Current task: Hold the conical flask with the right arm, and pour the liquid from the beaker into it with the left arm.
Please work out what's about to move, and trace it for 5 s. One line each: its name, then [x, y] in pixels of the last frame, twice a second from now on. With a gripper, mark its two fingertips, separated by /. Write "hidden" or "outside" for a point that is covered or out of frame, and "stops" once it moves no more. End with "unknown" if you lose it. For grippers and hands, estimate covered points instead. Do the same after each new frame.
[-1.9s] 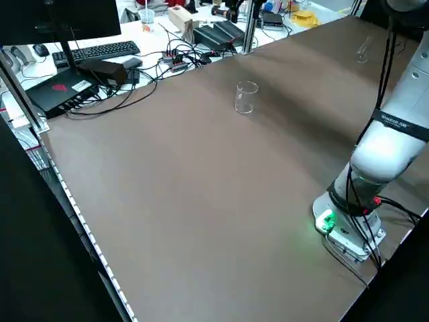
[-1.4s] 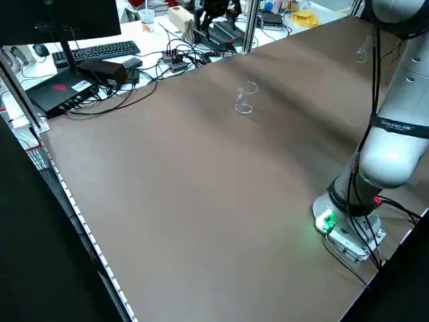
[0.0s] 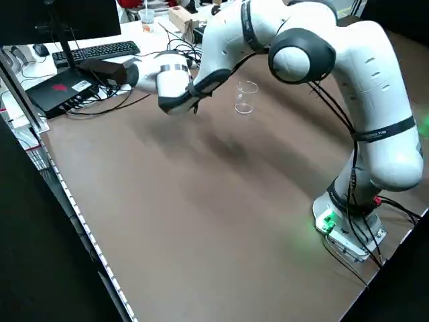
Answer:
clear glass beaker: [245, 97] [245, 97] [245, 97] [247, 97] [249, 96] [249, 96] [251, 95] [252, 95] stops
robot's left gripper: [211, 92]/[194, 90] [220, 103]/[206, 95] [231, 103]/[218, 94] [242, 97]/[228, 89] [245, 101]/[232, 92] [250, 105]/[237, 96] [255, 102]/[244, 93] [259, 98]/[247, 88] [260, 99]/[248, 89] stops
robot's right gripper: outside outside [380, 3]/[392, 2] [380, 13]/[396, 12] [376, 25]/[391, 27] [374, 31]/[388, 35] [371, 34]/[384, 38] [371, 34]/[383, 37] [370, 30]/[382, 33] [366, 35]/[378, 39] [365, 38]/[375, 42]

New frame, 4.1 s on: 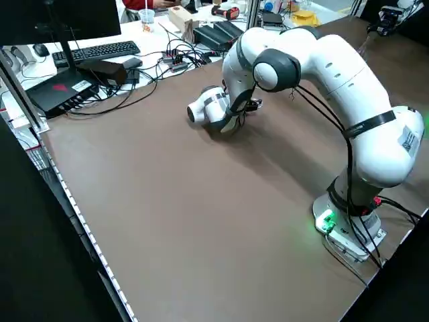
clear glass beaker: [253, 94] [254, 94] [254, 93] [255, 90] [256, 74] [263, 61] [272, 50] [280, 43] [285, 42] stops
robot's left gripper: [260, 100]/[248, 90] [261, 99]/[250, 90] [262, 98]/[251, 89] [262, 98]/[251, 89] [260, 83]/[248, 74] [268, 62]/[256, 53] [276, 53]/[264, 46] [282, 49]/[269, 43] [288, 48]/[275, 43] stops
robot's right gripper: [368, 31]/[381, 34] [366, 36]/[378, 40] [365, 39]/[375, 42] [366, 40]/[372, 42] [367, 41]/[368, 41] [366, 41]/[367, 41] [367, 39]/[370, 40] [367, 39]/[370, 40] [366, 37]/[372, 39] stops

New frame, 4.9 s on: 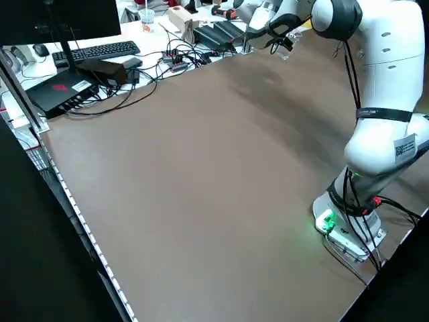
clear glass beaker: [289, 42] [287, 42] [286, 42] [287, 42] [288, 42] [292, 41] [298, 40] [305, 40] [312, 41] [317, 43] [315, 47]
clear glass conical flask: [363, 51] [363, 51] [363, 51] [361, 51] [358, 50] [354, 50] [346, 50] [336, 55] [326, 60] [319, 64] [318, 67]
robot's left gripper: [290, 48]/[277, 43] [289, 48]/[276, 42] [288, 47]/[275, 42] [288, 47]/[275, 42] [288, 47]/[275, 41] [295, 46]/[282, 41] [301, 43]/[287, 39] [315, 41]/[300, 37] [320, 45]/[305, 40] [324, 47]/[309, 41] [324, 51]/[309, 45]
robot's right gripper: [367, 37]/[373, 39] [367, 37]/[374, 39] [367, 37]/[374, 39] [367, 37]/[373, 39] [366, 36]/[373, 37] [358, 35]/[364, 37] [347, 35]/[353, 37] [332, 36]/[338, 38] [323, 45]/[329, 47] [321, 49]/[326, 52] [321, 52]/[326, 55]

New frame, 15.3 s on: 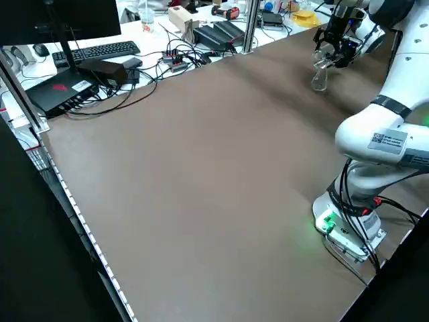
clear glass beaker: [324, 56] [326, 49] [324, 44] [302, 50] [280, 56] [263, 73] [253, 95] [251, 98] stops
clear glass conical flask: [320, 79] [320, 79] [320, 79] [321, 75] [321, 72] [321, 68] [322, 65] hidden hidden hidden hidden
robot's left gripper: [332, 60]/[316, 53] [335, 57]/[319, 50] [337, 39]/[320, 35] [313, 16]/[296, 14] [281, 44]/[269, 38] [264, 80]/[253, 71] [255, 102]/[244, 91] [254, 104]/[243, 94] [244, 109]/[232, 98] [225, 95]/[211, 88] [236, 67]/[216, 68]
robot's right gripper: [322, 63]/[328, 66] [322, 63]/[328, 66] [322, 63]/[328, 66] [322, 62]/[328, 65] [322, 55]/[327, 58] [323, 54]/[328, 57] [327, 46]/[332, 49] [346, 38]/[351, 41] [362, 28]/[367, 31] [363, 36]/[368, 38] [363, 35]/[369, 38]

